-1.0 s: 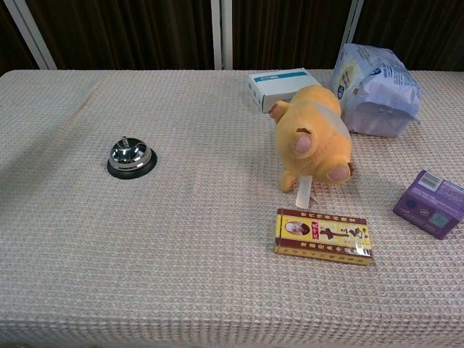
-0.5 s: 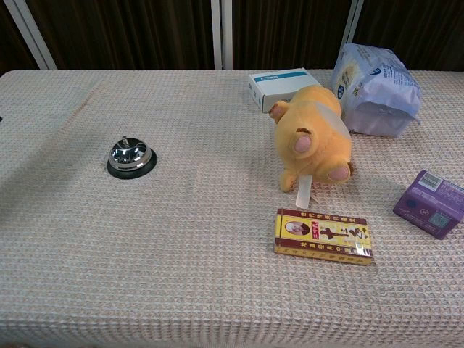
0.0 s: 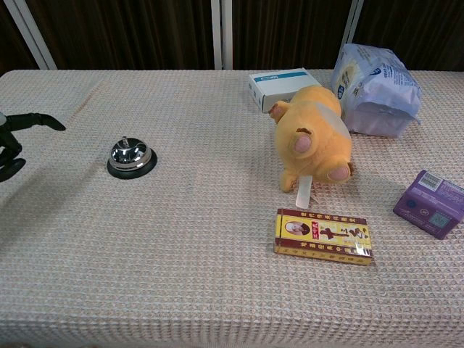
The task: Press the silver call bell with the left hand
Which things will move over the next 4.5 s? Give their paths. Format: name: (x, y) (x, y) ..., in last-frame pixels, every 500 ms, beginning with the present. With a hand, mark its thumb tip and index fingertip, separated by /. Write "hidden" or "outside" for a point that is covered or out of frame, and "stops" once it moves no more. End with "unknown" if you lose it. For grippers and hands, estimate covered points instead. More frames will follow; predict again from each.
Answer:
left hand: (24, 161)/(65, 129) (71, 160)/(108, 130) (88, 160)/(124, 130) (87, 163)/(122, 133) (87, 168)/(123, 138) (89, 160)/(125, 129) (92, 169)/(128, 138) (90, 165)/(126, 136) (86, 154)/(121, 123) (70, 134)/(102, 94)

